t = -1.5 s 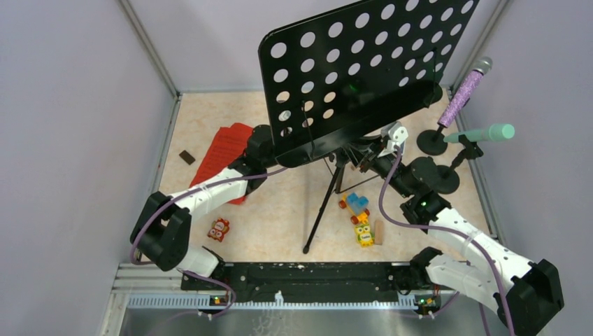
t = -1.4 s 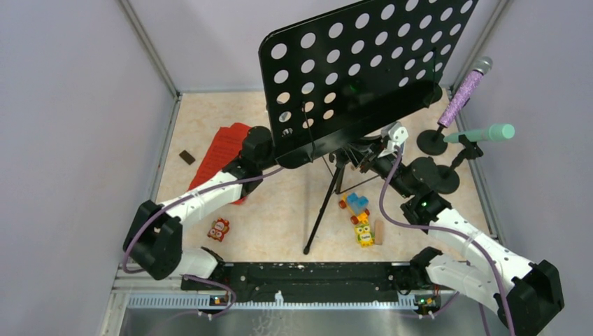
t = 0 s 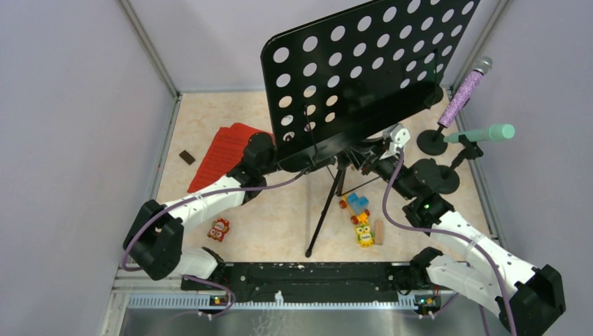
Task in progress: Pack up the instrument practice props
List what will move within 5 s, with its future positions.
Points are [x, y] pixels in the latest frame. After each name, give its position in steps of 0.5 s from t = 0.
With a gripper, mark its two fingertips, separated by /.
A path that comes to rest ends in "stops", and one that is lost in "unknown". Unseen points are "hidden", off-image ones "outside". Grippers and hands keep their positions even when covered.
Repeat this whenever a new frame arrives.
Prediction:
robot's left gripper: [334, 158]/[334, 158] [330, 154]/[332, 154] [321, 159]/[331, 162] [328, 162]/[335, 167] [333, 159]/[338, 165] [335, 160]/[338, 164] [337, 160]/[340, 158] [337, 162]/[338, 155] [334, 163]/[334, 156] [321, 156]/[328, 149] [325, 150]/[329, 175]

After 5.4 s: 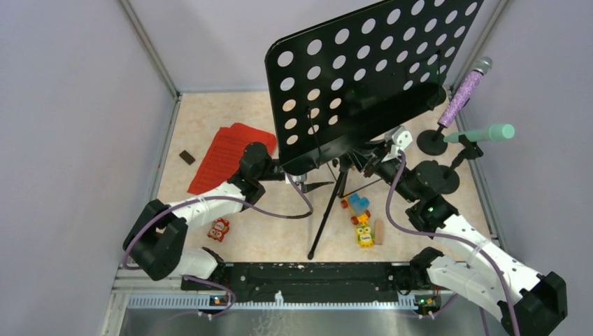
black perforated music stand: [363, 100] [364, 101] [366, 101] [367, 100] [371, 98] [377, 95] [375, 97] stops
robot's left gripper: [333, 155]/[334, 181] [338, 156]/[339, 175] [340, 160]/[341, 167] [342, 159]/[342, 167] [344, 159]/[345, 165] [346, 158]/[349, 160] [342, 161]/[343, 157] [342, 159]/[342, 156] [341, 159]/[341, 156] [329, 166]/[337, 154] [308, 154]/[323, 171]

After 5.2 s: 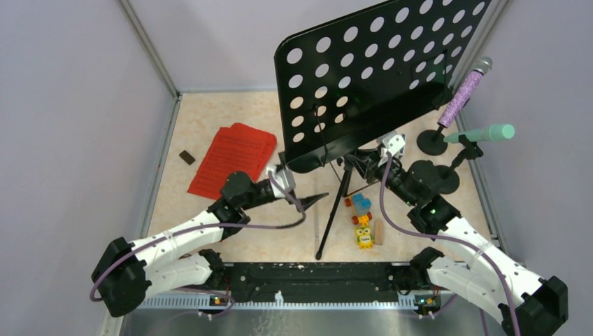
robot's left gripper: [318, 161]/[328, 192] [332, 166]/[335, 189] [336, 156]/[339, 176] [339, 157]/[341, 166] [340, 158]/[342, 166] [346, 154]/[351, 159] [343, 161]/[345, 159] [338, 171]/[345, 162] [307, 154]/[323, 166] [317, 153]/[328, 184] [331, 149]/[336, 177]

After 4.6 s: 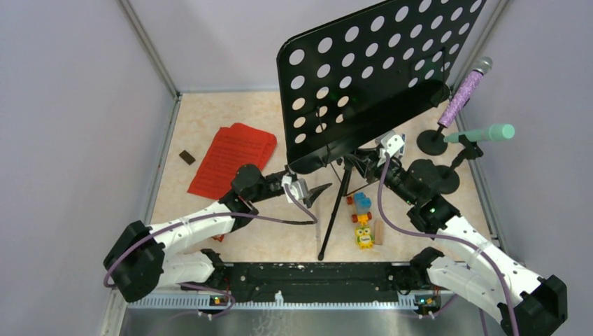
robot's left gripper: [322, 151]/[331, 182] [334, 150]/[338, 175] [340, 152]/[341, 169] [342, 156]/[343, 163] [340, 157]/[343, 163] [342, 164]/[342, 164] [334, 164]/[336, 157] [324, 140]/[339, 153] [332, 152]/[337, 179] [342, 153]/[344, 167] [345, 160]/[346, 160]

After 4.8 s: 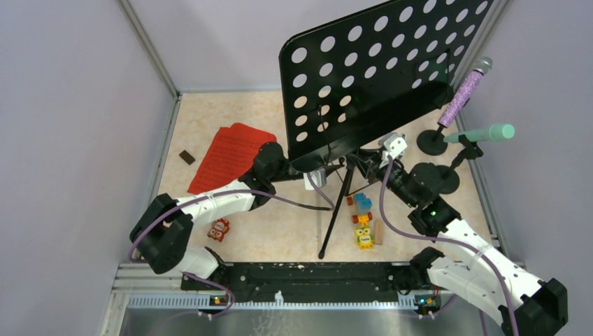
robot's left gripper: [344, 157]/[345, 164] [346, 160]/[346, 160] [344, 159]/[347, 169] [343, 152]/[347, 171] [344, 149]/[349, 173] [346, 154]/[349, 168] [345, 155]/[348, 165] [344, 158]/[346, 159] [345, 160]/[347, 157] [344, 165]/[345, 151] [313, 159]/[326, 161]

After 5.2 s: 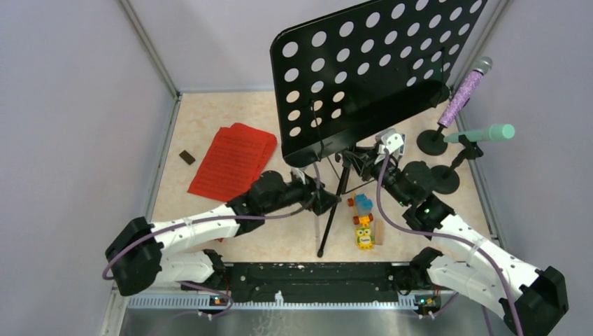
black perforated music stand: [367, 97] [355, 93] [342, 89] [330, 85] [330, 85] [322, 84] [321, 84] [321, 85] [324, 89] stops
robot's left gripper: [325, 185]/[340, 197] [323, 183]/[339, 193] [300, 175]/[320, 186] [305, 185]/[323, 197] [310, 184]/[325, 194] [314, 185]/[317, 187] [313, 185]/[316, 186] [311, 185]/[314, 186] [313, 180]/[316, 183] [319, 176]/[321, 178] [319, 174]/[322, 176]
robot's right gripper: [347, 150]/[350, 148] [342, 139]/[346, 138] [321, 140]/[330, 138] [336, 170]/[355, 159] [344, 172]/[358, 162] [344, 164]/[345, 163] [345, 163]/[359, 152] [342, 154]/[346, 151] [338, 159]/[340, 157] [332, 160]/[334, 158] [328, 160]/[330, 158]

